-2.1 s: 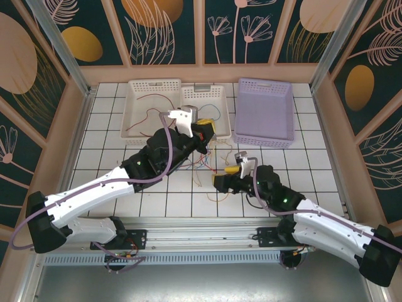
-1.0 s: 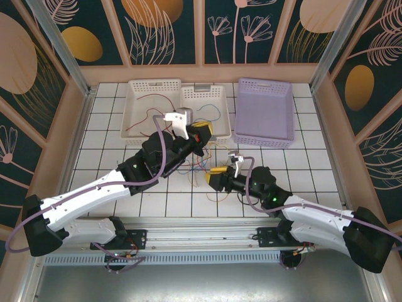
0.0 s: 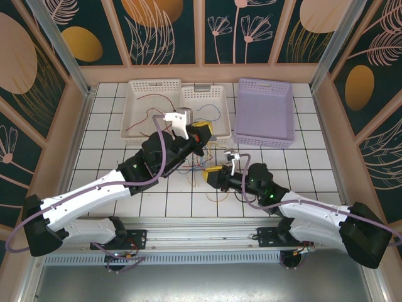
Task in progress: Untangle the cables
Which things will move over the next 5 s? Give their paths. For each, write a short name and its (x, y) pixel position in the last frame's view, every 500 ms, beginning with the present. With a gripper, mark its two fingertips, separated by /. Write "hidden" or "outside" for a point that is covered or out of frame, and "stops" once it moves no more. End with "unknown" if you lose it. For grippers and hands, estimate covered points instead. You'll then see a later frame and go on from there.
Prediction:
blue cable: (200, 145) (202, 143) (185, 130) (180, 133) (186, 136) (192, 127) (198, 120) (202, 120) (205, 121) (207, 123) (209, 126)
blue cable: (192, 166) (195, 166) (202, 166) (207, 167) (209, 168) stops
red cable: (199, 162) (208, 159) (224, 157) (232, 158) stops
yellow cable: (208, 181) (206, 176) (210, 176) (213, 178) stops
yellow cable: (217, 155) (221, 156) (238, 159) (247, 159) stops
robot's left gripper: (210, 123)/(211, 124) (208, 122)/(208, 122) (176, 114)/(176, 114) (165, 111)/(166, 111) (185, 102)/(185, 102) (200, 88)/(201, 88) (205, 87)/(205, 87) (211, 69)/(212, 69) (209, 85)/(210, 85) (208, 100)/(209, 100) (202, 108)/(211, 107)
robot's right gripper: (203, 173)/(206, 170) (206, 172)/(206, 171) (223, 178)/(223, 178) (232, 180)/(232, 180) (232, 176)/(232, 176) (232, 177)/(232, 177) stops

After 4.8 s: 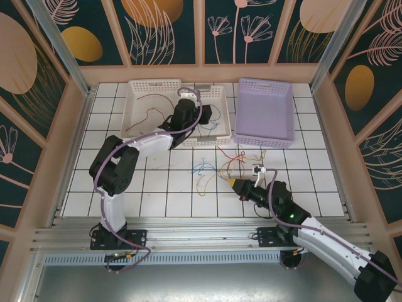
blue cable: (210, 169) (212, 169) (214, 169) (214, 169) (214, 169) (212, 167) (210, 164) (201, 160) (179, 145) (151, 123) (154, 103)
robot's left gripper: (204, 107)/(209, 107) (199, 109)/(214, 108) (194, 138)/(209, 139) (191, 168)/(206, 171) (194, 171)/(207, 173) (202, 169)/(203, 169) (193, 157)/(194, 157) (171, 146)/(172, 146) (145, 131)/(145, 131) (124, 114)/(125, 114) (146, 90)/(146, 90)

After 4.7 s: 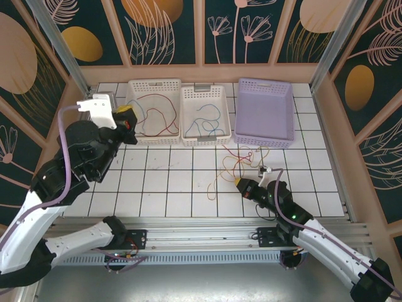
blue cable: (139, 114) (164, 95) (188, 76) (201, 75) (205, 86) (208, 96) (210, 105) (211, 115) (212, 119) (213, 122) (213, 124)
robot's left gripper: (131, 107)/(132, 107) (159, 79)/(160, 79) (187, 62)/(187, 63) (191, 52)/(191, 52) (198, 56)/(198, 56) (203, 51)/(203, 51) (204, 47)/(204, 48) (208, 76)/(209, 77) (213, 105)/(213, 105) (213, 114)/(213, 114) (210, 114)/(210, 114)

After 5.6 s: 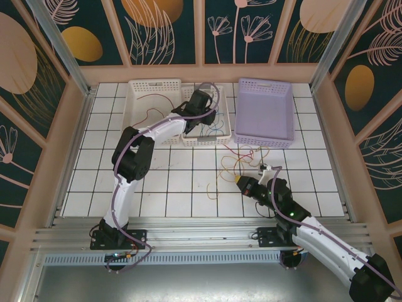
red cable: (241, 157) (241, 158) (240, 162) (230, 165) (222, 167) (219, 166) (218, 165) (215, 161) (215, 145) (215, 138) (215, 137)
yellow cable: (221, 180) (221, 181) (218, 187) (210, 190) (203, 194) (202, 196) (202, 196) (207, 195) (215, 172) (214, 164) (212, 163)
yellow cable: (250, 159) (250, 159) (249, 160) (240, 163) (234, 165) (229, 165) (228, 165) (223, 162) (219, 155) (218, 150) (220, 149)
robot's left gripper: (203, 112)/(211, 114) (196, 100)/(215, 104) (189, 115)/(208, 117) (201, 164)/(216, 168) (206, 162)/(221, 166) (204, 165)/(216, 169) (209, 165)/(213, 166) (210, 161)/(210, 161) (208, 139)/(208, 140) (207, 133)/(207, 133) (206, 132)/(207, 132)
robot's right gripper: (236, 178)/(236, 178) (237, 180)/(237, 180) (234, 186)/(234, 186) (225, 186)/(225, 186) (217, 193)/(217, 193) (215, 193)/(215, 193) (215, 193)/(215, 193) (219, 188)/(220, 188) (223, 181)/(230, 179) (220, 185)/(225, 182) (217, 184)/(223, 181)

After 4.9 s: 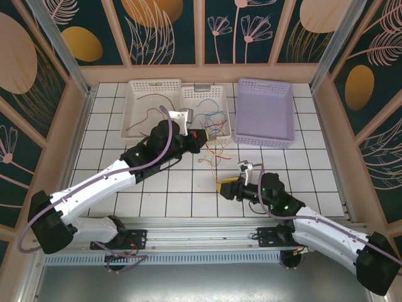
red cable: (215, 137) (215, 137) (214, 136) (205, 133) (187, 134) (176, 138) (169, 134) (167, 133) (162, 125) (156, 118) (152, 114)
yellow cable: (212, 163) (211, 164) (211, 163) (214, 161) (222, 161) (228, 158) (228, 163) (233, 167) (232, 169) (231, 170) (230, 172)
yellow cable: (220, 149) (220, 149) (220, 149) (224, 150) (244, 158) (256, 156) (250, 156) (251, 152) (251, 154) stops
robot's left gripper: (206, 132)/(207, 132) (207, 131)/(207, 131) (206, 132)/(207, 132) (196, 127)/(196, 127) (179, 134)/(180, 134) (168, 140)/(168, 140) (159, 139)/(160, 139) (159, 139)/(159, 139) (152, 127)/(152, 127) (150, 112)/(151, 112) (148, 110)/(148, 110)
robot's right gripper: (217, 185)/(223, 181) (210, 184)/(217, 180) (209, 182)/(209, 182) (223, 181)/(223, 181) (246, 178)/(246, 178) (247, 177)/(247, 177) (247, 156)/(247, 156) (247, 150)/(247, 150) (246, 152)/(246, 152) (247, 155)/(247, 155) (249, 158)/(249, 158)

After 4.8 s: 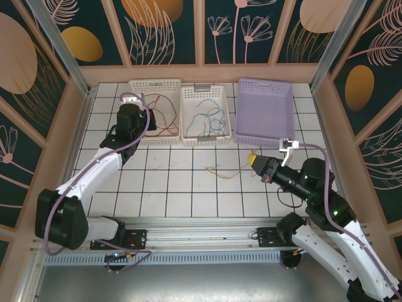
yellow cable: (231, 171) (230, 173) (229, 175) (228, 176) (227, 176) (226, 176) (223, 176) stops
yellow cable: (251, 156) (250, 157) (249, 157) (249, 158) (248, 158) (246, 158) (242, 157) (240, 156) stops
robot's left gripper: (149, 111)/(149, 111) (146, 108)/(147, 108) (147, 114)/(148, 114) (148, 118)/(148, 118) (147, 119)/(150, 118) (141, 117)/(155, 114) (135, 104)/(153, 97) (169, 147)/(188, 148) (191, 165)/(210, 174) (210, 162)/(227, 175) (216, 168)/(232, 182)
robot's right gripper: (249, 156)/(249, 156) (249, 160)/(249, 160) (247, 163)/(247, 163) (246, 164)/(246, 164) (245, 163)/(245, 163) (244, 164)/(244, 164) (242, 163)/(242, 163) (240, 156)/(240, 156) (237, 157)/(237, 157) (236, 157)/(236, 157) (234, 158)/(234, 158)

